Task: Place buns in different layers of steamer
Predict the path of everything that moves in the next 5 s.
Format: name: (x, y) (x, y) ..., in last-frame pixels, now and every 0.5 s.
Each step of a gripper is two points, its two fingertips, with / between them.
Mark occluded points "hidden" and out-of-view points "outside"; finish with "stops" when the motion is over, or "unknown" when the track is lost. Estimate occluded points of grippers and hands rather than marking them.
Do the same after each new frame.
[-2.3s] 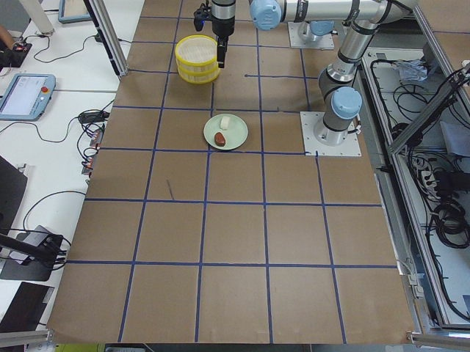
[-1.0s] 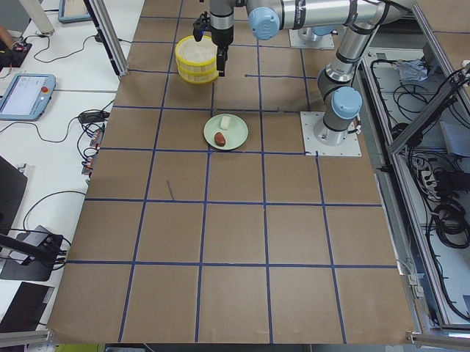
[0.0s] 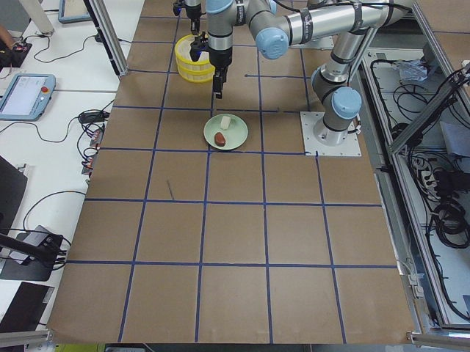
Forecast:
yellow steamer layer: (197, 54) (200, 37) (203, 20) stops
white bun: (225, 122) (225, 122) (225, 122) (225, 122) (225, 122) (225, 122) (225, 122) (224, 122) (221, 119) (218, 116) (213, 104)
robot's left gripper: (219, 97)/(223, 82) (219, 115)/(224, 99) (210, 126)/(215, 110) (213, 117)/(216, 101) (209, 114)/(212, 99) (213, 122)/(215, 107) (221, 125)/(221, 110) (223, 125)/(223, 113) (224, 121)/(224, 119) (218, 117)/(218, 116) (207, 90)/(207, 90)
robot's right gripper: (198, 42)/(199, 39) (205, 35)/(205, 34) (203, 12)/(203, 11) (201, 3)/(201, 3) (202, 5)/(202, 5) stops

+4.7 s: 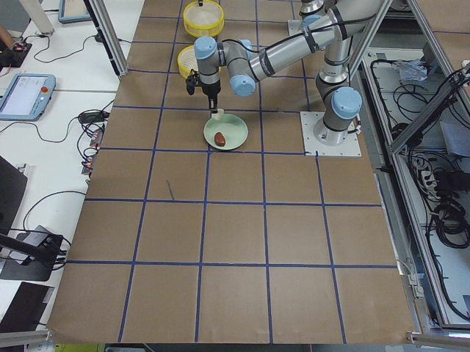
yellow steamer layer: (203, 19) (203, 19) (203, 19) (203, 19) (199, 21) (195, 23) (197, 43) (197, 48) (197, 51) stops
white bun: (217, 114) (211, 98) (204, 83) (198, 67) hidden hidden hidden hidden hidden hidden hidden
brown bun: (220, 139) (220, 139) (220, 139) (220, 139) (220, 139) (220, 139) (220, 139) (220, 139) (220, 139) (219, 137) (212, 125)
robot's left gripper: (214, 110)/(214, 109) (205, 75)/(205, 74) (199, 59)/(199, 58) (197, 64)/(197, 62) (196, 66)/(196, 59) (199, 90)/(200, 76) (216, 122)/(219, 108) (223, 136)/(226, 123) (224, 140)/(226, 128) (225, 140)/(226, 136) (219, 134)/(219, 133)
robot's right gripper: (202, 7)/(202, 6) (202, 7)/(202, 6) (202, 7)/(202, 6) (202, 7)/(202, 6) (200, 3)/(200, 2) (199, 10)/(199, 9) (202, 32)/(202, 31) (201, 38)/(201, 37) (204, 39)/(204, 38) stops

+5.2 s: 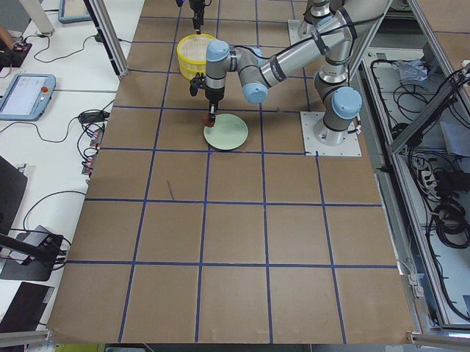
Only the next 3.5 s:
brown bun: (209, 120) (201, 77) (194, 62) (186, 51) stops
robot's left gripper: (214, 122)/(214, 122) (206, 79)/(206, 79) (199, 41)/(199, 40) (195, 41)/(194, 37) (190, 47)/(189, 30) (191, 59)/(193, 43) (202, 60)/(204, 44) (206, 67)/(208, 53)
robot's right gripper: (201, 37)/(203, 29) (206, 2)/outside outside stops

